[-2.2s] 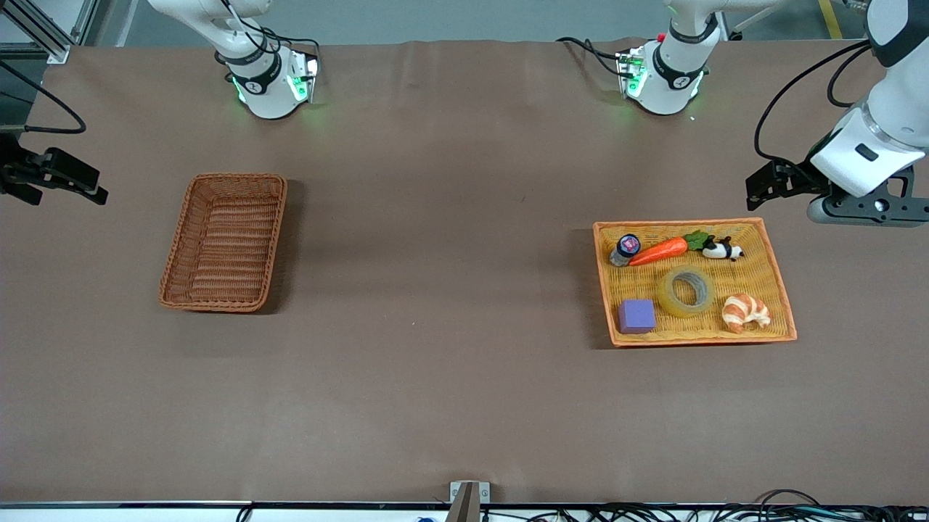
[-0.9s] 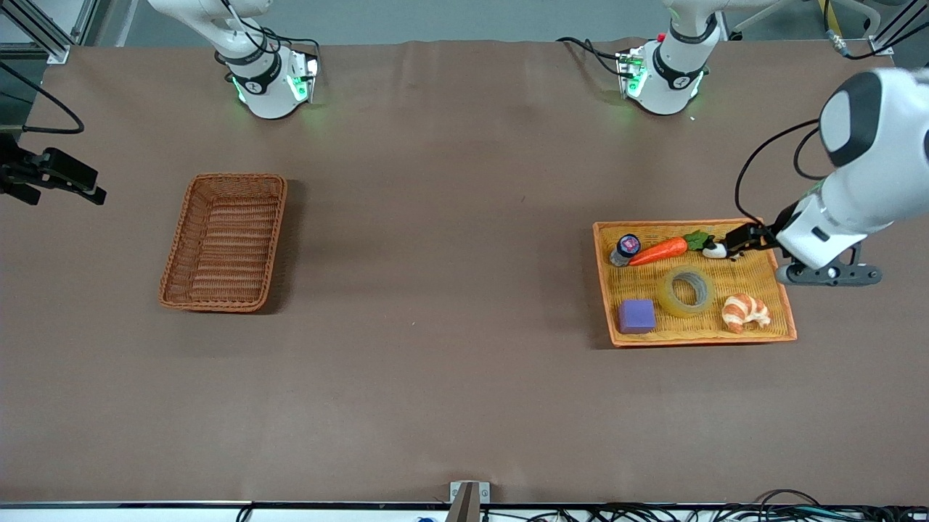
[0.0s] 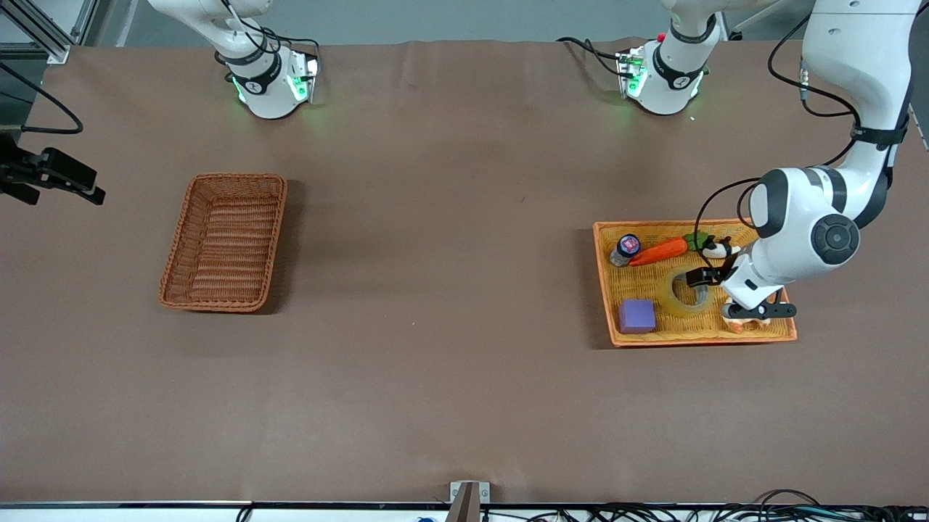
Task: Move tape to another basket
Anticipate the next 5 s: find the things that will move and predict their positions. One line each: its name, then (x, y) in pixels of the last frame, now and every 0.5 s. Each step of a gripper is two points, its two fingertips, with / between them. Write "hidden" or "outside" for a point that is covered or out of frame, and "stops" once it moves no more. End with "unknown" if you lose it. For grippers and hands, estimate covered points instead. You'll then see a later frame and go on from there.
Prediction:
yellow tape roll: (687, 291) (687, 291) (685, 291) (678, 289) (599, 278) (500, 269) (445, 265) (423, 263) (416, 264) stops
robot's left gripper: (691, 283)/(730, 283) (684, 291)/(722, 290) (689, 291)/(707, 291) (707, 287)/(716, 287) (619, 284)/(628, 285) (508, 262)/(517, 261) (458, 259)/(467, 258) (422, 258)/(436, 258) (413, 267)/(453, 264) (497, 273)/(544, 269) (606, 278)/(657, 276)
robot's right gripper: (39, 198)/(100, 198) (39, 198)/(100, 198) (39, 198)/(100, 198) (39, 198)/(99, 198) (39, 198)/(99, 198) (39, 198)/(99, 198) (37, 198)/(98, 199) (37, 198)/(98, 198) (41, 199)/(101, 199) (182, 233)/(235, 233) (338, 256)/(382, 252)

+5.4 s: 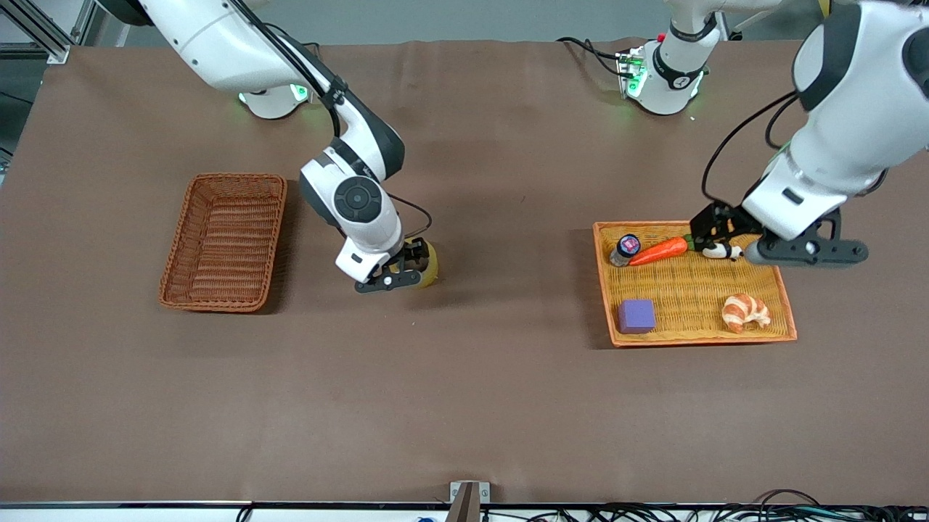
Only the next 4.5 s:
yellow tape roll: (414, 264) (386, 266) (358, 268) (313, 266) (216, 244) (228, 234) stops
robot's left gripper: (697, 248)/(752, 250) (712, 200)/(769, 203) (712, 199)/(768, 201) (716, 215)/(773, 218) (716, 216)/(771, 218) (718, 216)/(774, 218) (723, 202)/(780, 203) (725, 201)/(783, 203) (730, 190)/(789, 192) (733, 189)/(791, 190)
robot's right gripper: (375, 267)/(414, 260) (380, 274)/(408, 268) (381, 276)/(390, 275) (275, 270)/(286, 269) (182, 250)/(192, 248) (204, 242)/(213, 240) (193, 247)/(220, 242) (105, 241)/(158, 243) (31, 195)/(95, 200) (53, 196)/(113, 199)

